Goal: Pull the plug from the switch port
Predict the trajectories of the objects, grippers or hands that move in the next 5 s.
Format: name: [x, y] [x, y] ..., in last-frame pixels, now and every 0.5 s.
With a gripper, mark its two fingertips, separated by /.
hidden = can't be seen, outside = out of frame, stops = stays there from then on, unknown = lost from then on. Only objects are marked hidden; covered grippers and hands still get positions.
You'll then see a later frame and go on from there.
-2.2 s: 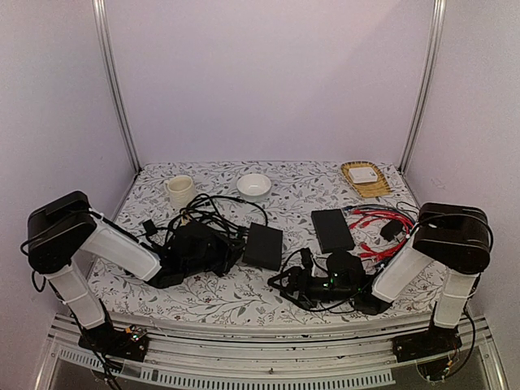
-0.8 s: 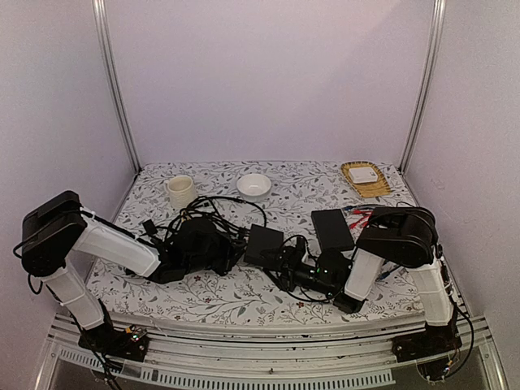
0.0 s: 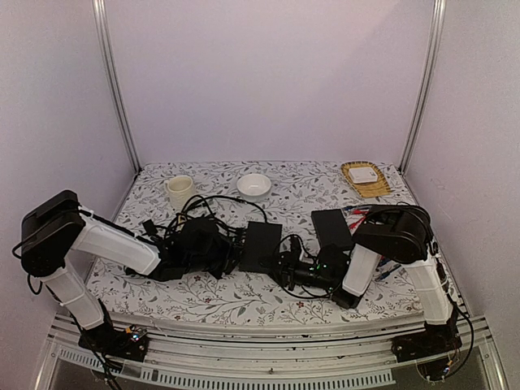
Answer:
black network switch: [261, 247] [261, 248] [261, 239] [256, 232] [251, 225] [249, 220] [250, 210] [248, 203] stops
bundle of black cables: [210, 223] [210, 223] [207, 222] [201, 224] [197, 225] stops
robot's left gripper: [241, 258]/[244, 247] [240, 260]/[246, 244] [243, 263]/[248, 246] [236, 258]/[240, 245] [243, 245]/[243, 236] [244, 241]/[243, 236] [246, 231]/[246, 225] [249, 219]/[249, 213] stops
robot's right gripper: [261, 259]/[262, 266] [261, 261]/[262, 267] [264, 252]/[265, 257] [260, 245]/[261, 250] [254, 240]/[256, 246] [253, 237]/[255, 242] [256, 225]/[259, 234] [264, 215]/[267, 224] [266, 213]/[267, 223] [271, 221]/[273, 231] [269, 216]/[270, 226]

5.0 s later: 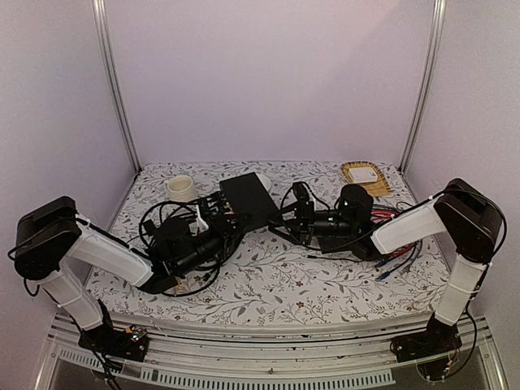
black network switch: [249, 202] [254, 206] [258, 206] [264, 207] [266, 208] [268, 207] [269, 206] [268, 204] [266, 201] stops
bundle of black cables: [197, 223] [199, 224] [201, 224] [206, 224] [208, 224] [209, 223] [210, 223] stops
yellow ethernet cable: [195, 239] [198, 240] [200, 240] [205, 239] [207, 239] [209, 238] [210, 237] [209, 236] stops
robot's left gripper: [250, 223]/[251, 216] [254, 226]/[255, 220] [260, 227]/[261, 221] [265, 228]/[267, 221] [268, 229]/[269, 223] [262, 232]/[264, 221] [250, 221]/[250, 211] [255, 231]/[256, 221] [254, 234]/[255, 226] [252, 224]/[252, 217] [251, 221]/[251, 214]
robot's right gripper: [269, 216]/[270, 226] [269, 212]/[270, 223] [266, 212]/[266, 223] [268, 213]/[268, 221] [271, 216]/[271, 222] [272, 215]/[272, 221] [274, 213]/[274, 219] [273, 207]/[272, 214] stops

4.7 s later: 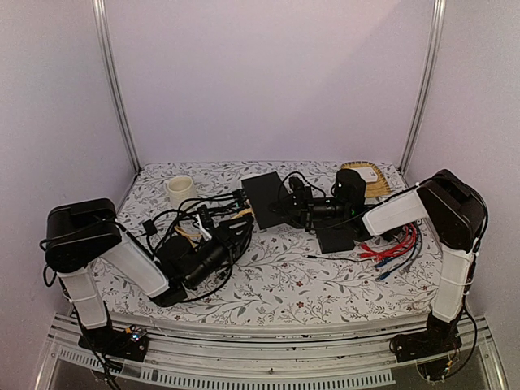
black network switch: [266, 200] [267, 199] [267, 199] [269, 200] [274, 199] [275, 201] [275, 200] [275, 202] [277, 204] [283, 209] [289, 220]
bundle of black cables: [210, 219] [211, 219] [211, 219] [213, 218] [217, 218] [219, 218] [219, 218] [218, 219] [219, 219] [224, 220] [231, 222]
yellow ethernet cable: [208, 233] [209, 232] [210, 232] [211, 232] [216, 232] [218, 232] [218, 232] [217, 232] [218, 233] [220, 233] [225, 235]
robot's left gripper: [251, 224]/[252, 217] [253, 218]/[253, 211] [257, 220]/[257, 213] [260, 221]/[261, 215] [266, 221]/[266, 216] [267, 223]/[268, 217] [267, 222]/[268, 218] [265, 224]/[265, 220] [263, 225]/[263, 221] [266, 232]/[267, 227] [270, 241]/[270, 237]
robot's right gripper: [271, 206]/[272, 213] [272, 205]/[272, 212] [272, 205]/[273, 212] [273, 206]/[274, 213] [278, 208]/[278, 215] [279, 210]/[279, 216] [279, 210]/[280, 216] [283, 208]/[283, 217] [288, 205]/[288, 215] [289, 204]/[289, 213] [289, 197]/[289, 206]

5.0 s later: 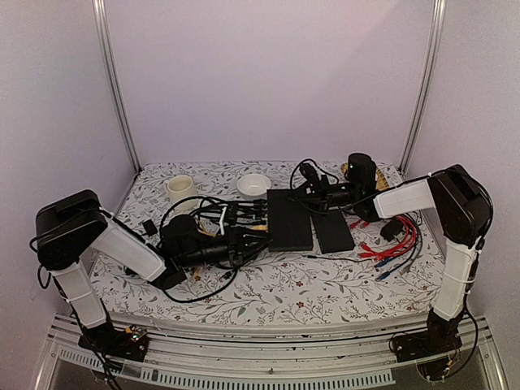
black network switch: [289, 220] [294, 225] [297, 226] [292, 221] [288, 215] [284, 214] [281, 213] stops
bundle of black cables: [232, 222] [235, 222] [238, 221] [237, 217] [236, 211] [235, 209] stops
yellow ethernet cable: [225, 235] [229, 236] [232, 235] [231, 230] [232, 222] [230, 219] stops
robot's left gripper: [270, 242]/[271, 238] [273, 244]/[274, 240] [275, 243]/[276, 239] [265, 236]/[266, 229] [261, 227]/[261, 220] [257, 219]/[258, 212] stops

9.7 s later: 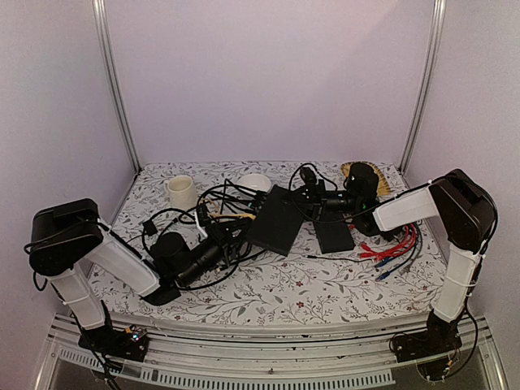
black network switch: [276, 220] [276, 220] [276, 222] [275, 224] [274, 225] [279, 219] [291, 204] [292, 206] [291, 214] [290, 220] [289, 222]
bundle of black cables: [231, 211] [231, 211] [230, 212] [230, 214] [230, 214] [233, 210] [242, 200] [243, 202] [242, 206] [241, 209] [240, 210]
yellow ethernet cable: [224, 222] [224, 222] [224, 223] [223, 224] [223, 225] [228, 218] [240, 201] [241, 202] [239, 208] [237, 213] [236, 215]
robot's left gripper: [249, 222]/[249, 220] [248, 221]/[248, 218] [246, 224]/[246, 222] [246, 226]/[246, 224] [246, 226]/[246, 224] [243, 227]/[243, 224] [213, 228]/[213, 224] [226, 226]/[227, 219] [246, 227]/[248, 222] [255, 224]/[260, 220] [256, 226]/[263, 221]
robot's right gripper: [284, 197]/[284, 204] [284, 196]/[284, 203] [284, 198]/[283, 205] [284, 201]/[284, 208] [284, 201]/[284, 208] [283, 201]/[283, 208] [301, 183]/[300, 190] [302, 185]/[301, 192] [301, 194]/[299, 200] [299, 199]/[298, 205] [297, 201]/[296, 207]

